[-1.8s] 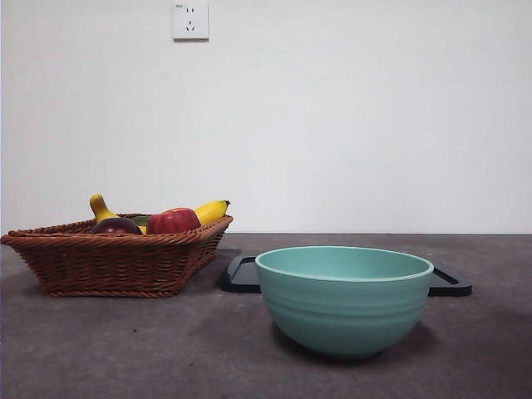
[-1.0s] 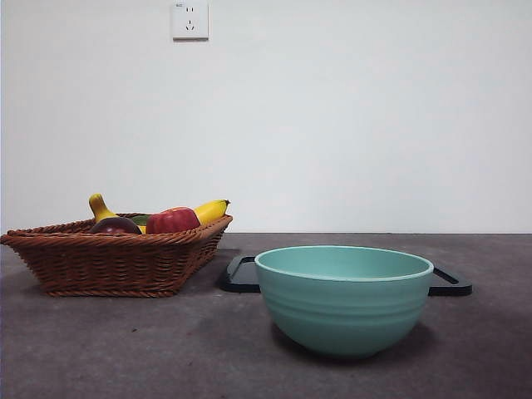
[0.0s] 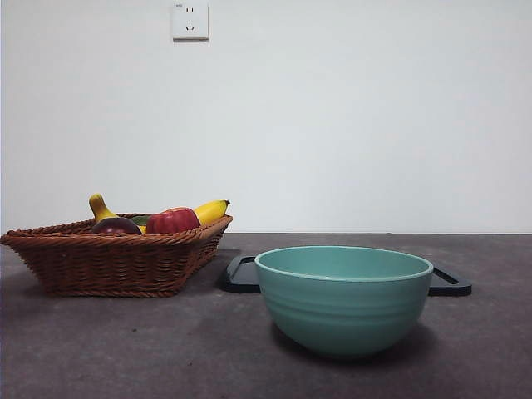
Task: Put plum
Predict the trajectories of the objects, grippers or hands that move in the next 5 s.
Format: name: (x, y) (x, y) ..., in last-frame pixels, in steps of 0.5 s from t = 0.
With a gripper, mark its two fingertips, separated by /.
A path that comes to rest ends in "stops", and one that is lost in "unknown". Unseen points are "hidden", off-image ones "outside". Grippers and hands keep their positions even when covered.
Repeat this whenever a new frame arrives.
dark red plum: (116, 244) (116, 244) (116, 244) (116, 244) (116, 244) (116, 244) (116, 244) (154, 153) (246, 144) (324, 237) (333, 279)
left gripper: outside outside outside outside (22, 85)/(78, 51) (75, 193)/(134, 178) (88, 248)/(145, 241) (132, 165)/(185, 161) (223, 156)/(281, 155) (302, 250)/(365, 251) (306, 291)/(373, 291)

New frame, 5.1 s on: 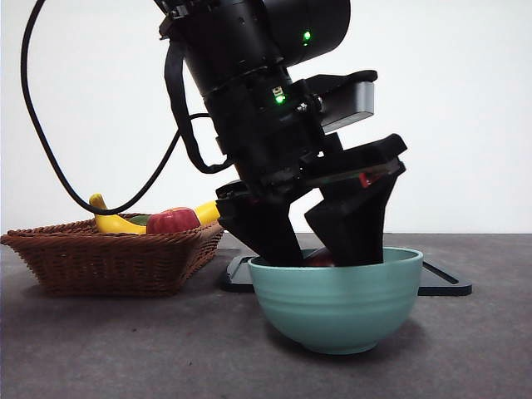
dark red plum: (334, 284) (339, 288) (339, 288) (339, 288) (339, 288) (339, 288) (339, 288) (338, 280) (328, 213) (332, 212) (327, 245)
teal bowl: (336, 298) (342, 301) (342, 301) (342, 301) (342, 301) (342, 301) (342, 301) (339, 293) (328, 222) (331, 218) (326, 250)
left gripper: (304, 296)/(374, 295) (326, 208)/(404, 202) (199, 27)/(249, 1) (95, 99)/(143, 18) (93, 102)/(139, 11) stops
right gripper: outside outside outside outside outside (438, 105)/(490, 153) (375, 247)/(417, 257) (381, 274)/(390, 274) (368, 208)/(375, 210) (368, 208)/(373, 210) (361, 242)/(369, 244)

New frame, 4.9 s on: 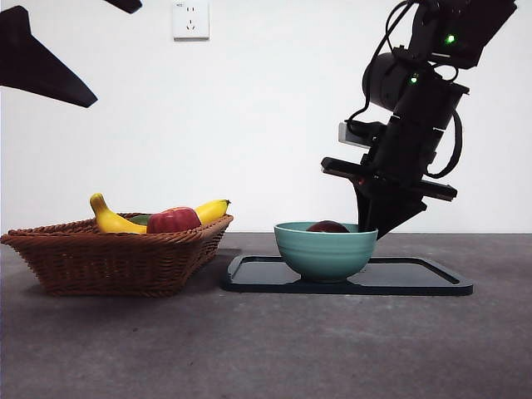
left gripper: (93, 103)/(138, 9) (93, 103)/(138, 9) (93, 103)/(138, 9) (93, 103)/(138, 9) (94, 103)/(138, 9) (94, 103)/(138, 9) (94, 102)/(138, 9) (93, 103)/(140, 8) (124, 95)/(179, 10) (224, 117)/(280, 67) (284, 180)/(341, 160)
right gripper: (362, 242)/(367, 244) (356, 241)/(374, 244) (352, 187)/(388, 195) (390, 86)/(426, 102) (455, 35)/(492, 70) (484, 6)/(520, 33) (486, 0)/(520, 18) stops

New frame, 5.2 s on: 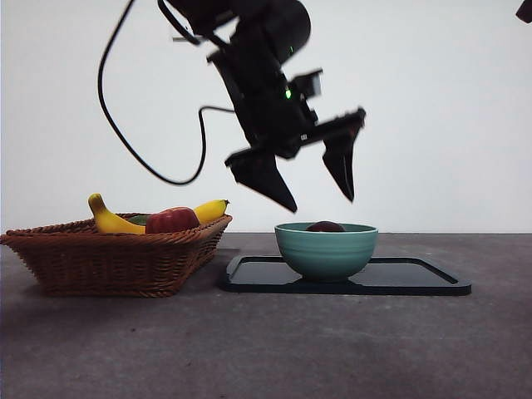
dark red plum: (326, 245) (326, 245) (326, 245) (313, 99) (174, 0) (103, 138) (123, 218) (127, 244) stops
left gripper: (294, 210)/(352, 200) (308, 244)/(363, 238) (315, 244)/(352, 243) (296, 99)/(336, 91) outside (88, 137)/(133, 140) (114, 215)/(152, 218) (109, 211)/(154, 210) (85, 122)/(136, 94) (62, 63)/(102, 0) (54, 64)/(93, 0)
right gripper: (486, 0)/(520, 18) (489, 0)/(523, 21) (489, 0)/(523, 21) (489, 0)/(523, 21) (489, 0)/(523, 22) (489, 0)/(523, 22) (489, 0)/(523, 22) (489, 0)/(523, 22) (489, 0)/(523, 22) (489, 0)/(523, 22) (460, 32)/(498, 55)

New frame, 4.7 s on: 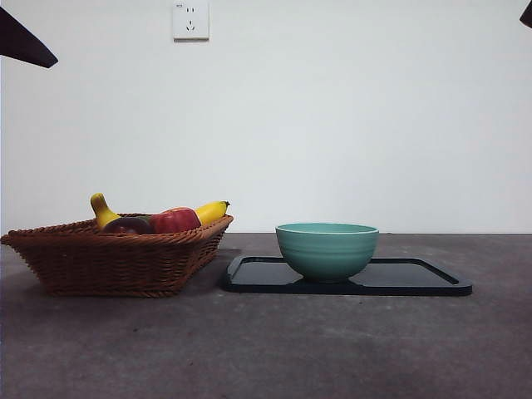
teal bowl: (327, 251) (327, 251) (327, 251) (327, 251) (332, 213) (348, 122) (362, 123) (358, 243) (351, 297) stops
right gripper: (489, 0)/(523, 22) (441, 52)/(483, 76) (384, 138)/(424, 154) (358, 216)/(384, 224) (366, 199)/(378, 202) (391, 109)/(398, 111) (410, 103)/(419, 105) (403, 212)/(412, 214) (396, 265)/(406, 268) (388, 230)/(415, 234) (408, 101)/(444, 126)

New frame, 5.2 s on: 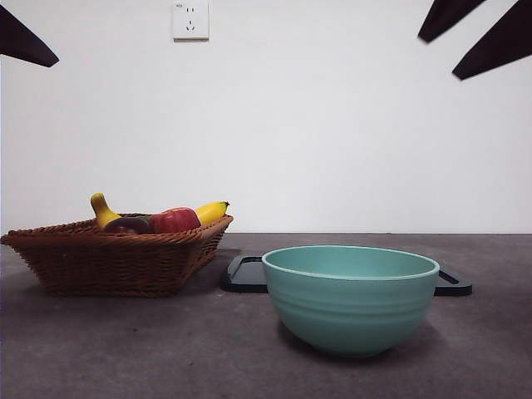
left gripper: (55, 64)/(93, 0) (55, 64)/(93, 0) (67, 32)/(104, 0) (71, 24)/(106, 0) outside outside outside outside outside outside outside
right gripper: (422, 40)/(457, 76) (440, 31)/(474, 74) (435, 6)/(465, 59) (432, 0)/(462, 55) (432, 0)/(462, 55) (432, 0)/(462, 55) (432, 0)/(462, 55) (432, 0)/(462, 55) (428, 0)/(458, 52) stops

